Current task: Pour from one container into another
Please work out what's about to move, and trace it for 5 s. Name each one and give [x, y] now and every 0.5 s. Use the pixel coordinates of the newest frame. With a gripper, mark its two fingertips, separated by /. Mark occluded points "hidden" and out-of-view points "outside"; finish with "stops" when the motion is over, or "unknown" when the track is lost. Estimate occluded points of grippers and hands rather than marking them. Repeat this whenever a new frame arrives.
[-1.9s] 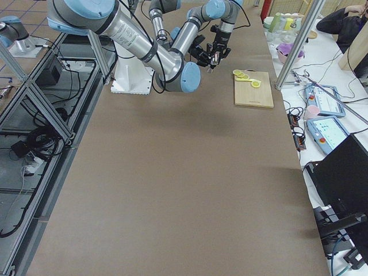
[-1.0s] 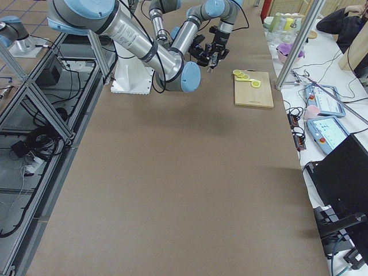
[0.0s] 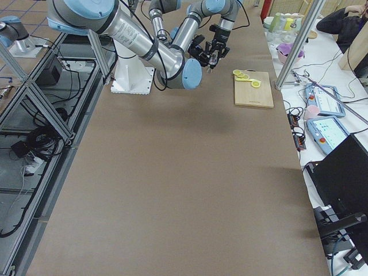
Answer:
steel jigger: [210, 65] [210, 65] [210, 65] [210, 65] hidden hidden hidden hidden hidden [211, 44] [212, 40]
small clear glass cup: [213, 59] [215, 58] [217, 58] [219, 58] [218, 66] [217, 74] [216, 82] hidden hidden hidden hidden
robot's left gripper: [216, 65]/[214, 67] [216, 65]/[214, 67] [216, 65]/[214, 67] [216, 65]/[214, 67] [215, 65]/[214, 66] [215, 63]/[213, 64] [214, 60]/[212, 61] [214, 56]/[213, 57] [214, 51]/[213, 53] [216, 44]/[215, 46] [218, 39]/[217, 41]
robot's right gripper: [208, 63]/[215, 64] [208, 63]/[215, 65] [210, 63]/[217, 64] [214, 63]/[221, 63] [215, 67]/[223, 67] [212, 77]/[221, 76] [212, 86]/[220, 85] [210, 95]/[219, 93] [213, 110]/[222, 109] [214, 122]/[222, 122] [213, 134]/[221, 133]

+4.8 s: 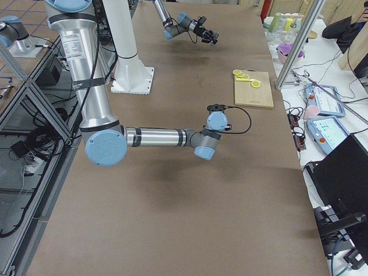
steel jigger: [213, 40] [211, 38] [210, 37] [206, 34] [201, 32] [198, 31] [197, 32] [197, 34] stops
robot's left gripper: [217, 41]/[216, 43] [219, 36]/[218, 37] [216, 34]/[215, 36] [208, 36]/[207, 38] [203, 32]/[202, 34] [201, 30]/[201, 32] [201, 32]/[200, 33] [200, 33]/[200, 35] stops
robot's right gripper: [213, 130]/[222, 129] [213, 138]/[221, 138] [213, 141]/[221, 141] [216, 138]/[225, 139] [217, 136]/[225, 136] [216, 137]/[225, 138] [216, 137]/[224, 138] [216, 137]/[224, 138] [215, 136]/[225, 138] [213, 134]/[228, 137] [217, 128]/[232, 131]

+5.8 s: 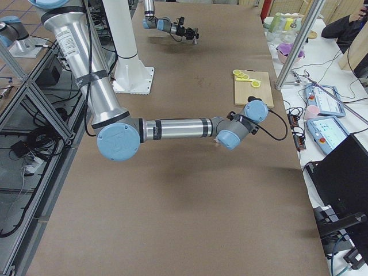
robot's left gripper: [199, 35]/[199, 38] [198, 33]/[198, 38] [194, 29]/[193, 35] [189, 24]/[187, 30] [188, 21]/[186, 27] [189, 20]/[186, 26] [191, 21]/[189, 26] [197, 20]/[191, 25] [201, 18]/[194, 23] [207, 13]/[204, 17] [205, 11]/[205, 14]
robot's right gripper: [233, 121]/[248, 131] [244, 134]/[256, 150] [241, 155]/[248, 173] [224, 165]/[226, 185] [206, 174]/[204, 194] [201, 175]/[199, 195] stops

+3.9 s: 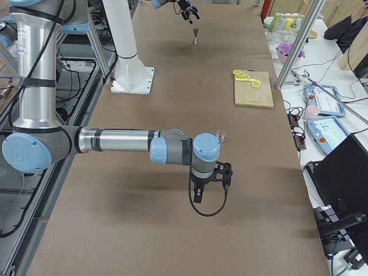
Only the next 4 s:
robot's left gripper: [199, 19]/[193, 24] [206, 14]/[202, 19] [206, 12]/[205, 15] [205, 7]/[204, 11] [204, 2]/[201, 7] stops

